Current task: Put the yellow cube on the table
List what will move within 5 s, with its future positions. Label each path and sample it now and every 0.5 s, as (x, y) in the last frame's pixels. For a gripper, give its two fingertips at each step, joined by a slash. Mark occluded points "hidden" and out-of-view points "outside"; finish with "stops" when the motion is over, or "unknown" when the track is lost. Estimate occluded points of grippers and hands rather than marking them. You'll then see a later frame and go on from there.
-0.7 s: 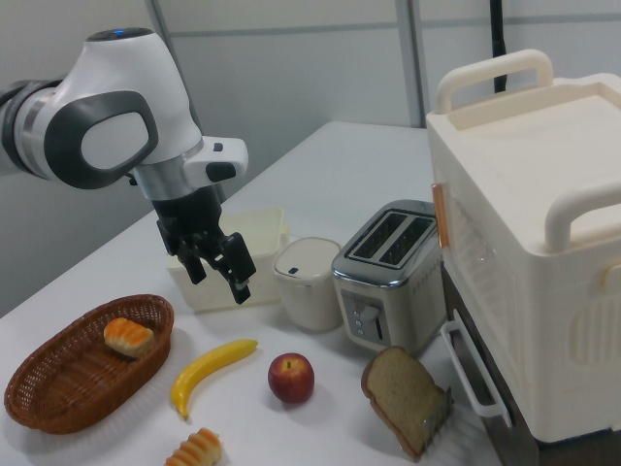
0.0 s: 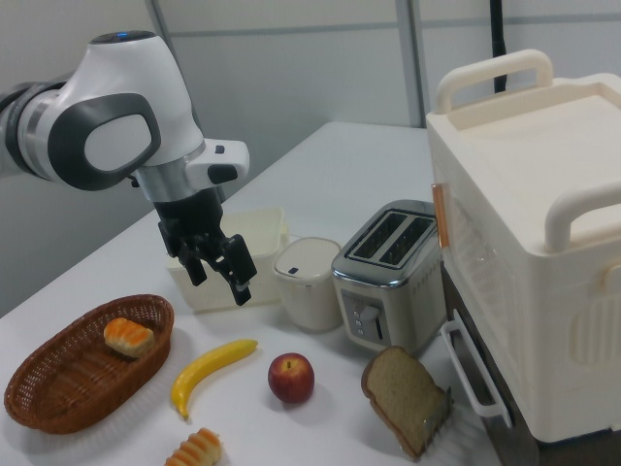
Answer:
gripper: (242, 301)/(202, 284) (242, 301)/(202, 284) (243, 303)/(203, 286) (257, 315)/(216, 297) (302, 344)/(254, 327) (373, 402)/(314, 379) outside/(389, 451) outside outside outside outside

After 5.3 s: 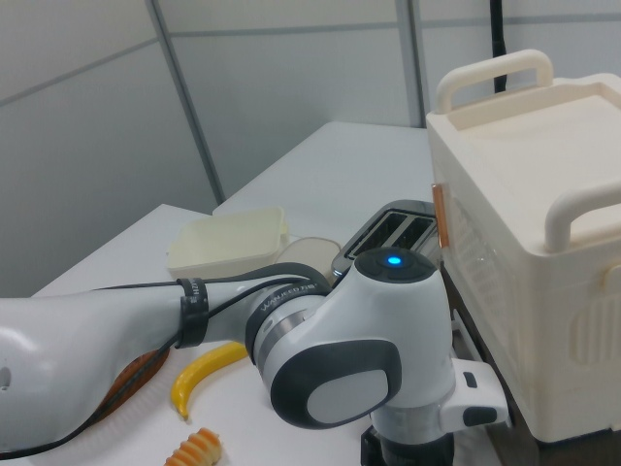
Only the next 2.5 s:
yellow cube: hidden hidden hidden (397, 463) (349, 462) (294, 461)
gripper: outside outside outside outside (332, 383)/(298, 370) (284, 327)/(245, 312)

